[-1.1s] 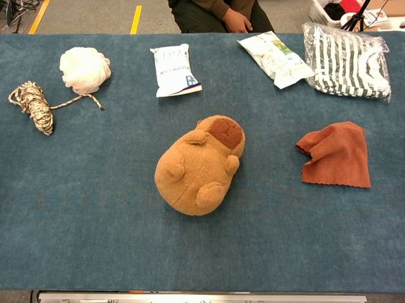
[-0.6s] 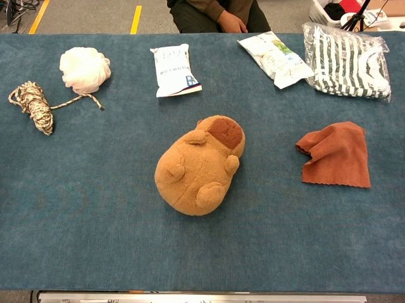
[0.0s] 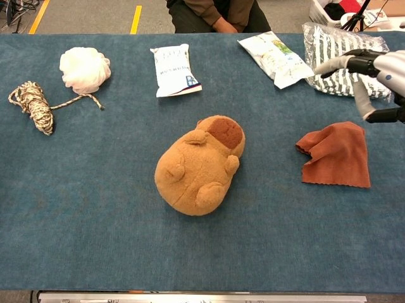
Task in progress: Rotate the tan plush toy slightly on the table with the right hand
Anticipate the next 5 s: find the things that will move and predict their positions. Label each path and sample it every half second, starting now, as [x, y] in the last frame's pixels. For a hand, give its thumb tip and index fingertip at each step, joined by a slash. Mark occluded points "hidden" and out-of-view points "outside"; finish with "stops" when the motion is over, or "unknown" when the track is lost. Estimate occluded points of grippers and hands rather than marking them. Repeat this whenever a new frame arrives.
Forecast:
right robot hand: [357, 83]/[315, 72] [280, 108]/[252, 104] [254, 123]/[230, 119] [254, 144]/[223, 110] [243, 155]/[208, 114] [237, 154]/[208, 120] [236, 146]/[206, 106] [234, 142]/[207, 108] [237, 141]/[210, 108] [243, 140]/[209, 97] [312, 107]/[290, 45]
human hand: [238, 33]/[232, 38] [237, 33]/[232, 38] [239, 33]/[232, 38] [240, 33]/[234, 37] [242, 32]/[236, 37] [242, 32]/[237, 36] [244, 32]/[239, 36] [245, 32]/[239, 35] [246, 30]/[242, 35] [249, 28]/[246, 33] [250, 25]/[250, 32]

